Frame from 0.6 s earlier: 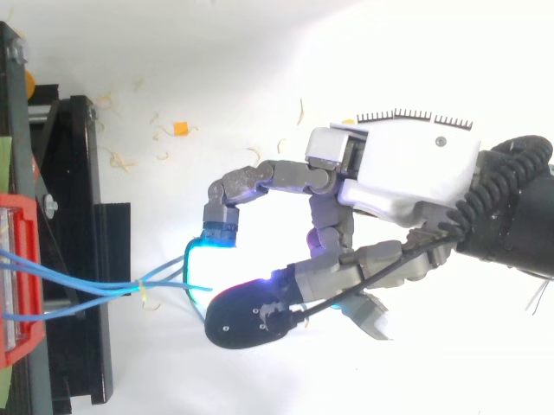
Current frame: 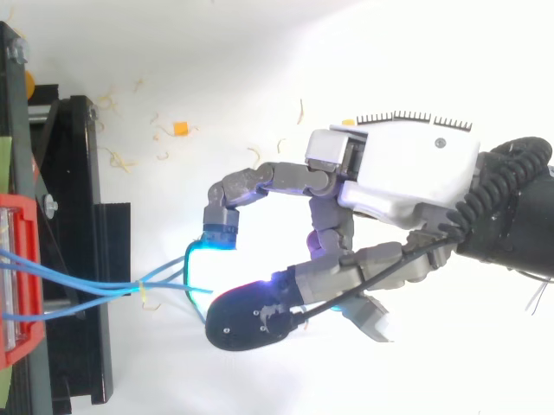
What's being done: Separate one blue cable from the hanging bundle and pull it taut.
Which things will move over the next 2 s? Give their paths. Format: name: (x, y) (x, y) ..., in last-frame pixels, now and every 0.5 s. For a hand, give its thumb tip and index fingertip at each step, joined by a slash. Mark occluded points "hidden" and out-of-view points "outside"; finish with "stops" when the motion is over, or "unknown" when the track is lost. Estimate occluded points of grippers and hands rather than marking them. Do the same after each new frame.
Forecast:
blue cable: (156, 284) (172, 285) (189, 282) stops
blue cable bundle: (108, 289) (116, 291) (123, 290) stops
robot hand: (211, 329)/(217, 315) (250, 321)/(253, 308) (282, 316)/(277, 303) (281, 310)/(276, 297) (281, 310)/(276, 297)

